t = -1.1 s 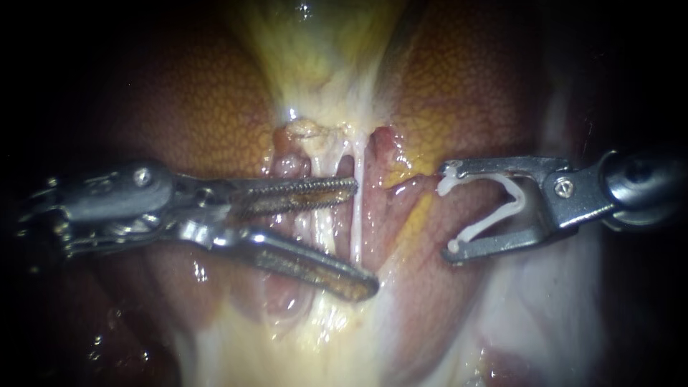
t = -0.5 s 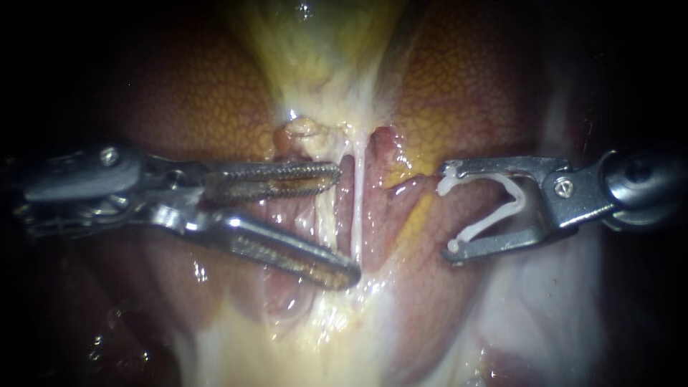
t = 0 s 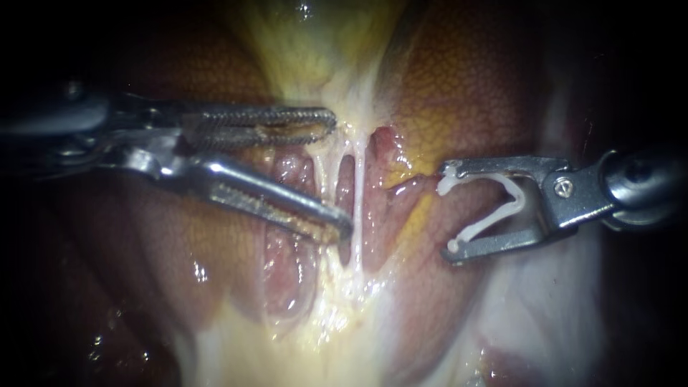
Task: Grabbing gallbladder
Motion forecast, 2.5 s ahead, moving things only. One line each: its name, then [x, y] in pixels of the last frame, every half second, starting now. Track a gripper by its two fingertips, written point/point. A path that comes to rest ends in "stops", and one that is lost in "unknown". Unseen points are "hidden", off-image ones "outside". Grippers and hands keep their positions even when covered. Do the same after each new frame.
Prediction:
yellow-green gallbladder: [327, 57] [327, 57] [327, 57] [326, 57] [322, 55] [316, 44]
left gripper: [334, 123]/[350, 230] [329, 94]/[345, 193] [316, 104]/[329, 189] [307, 116]/[314, 168] [294, 134]/[296, 145] [276, 100]/[277, 110]

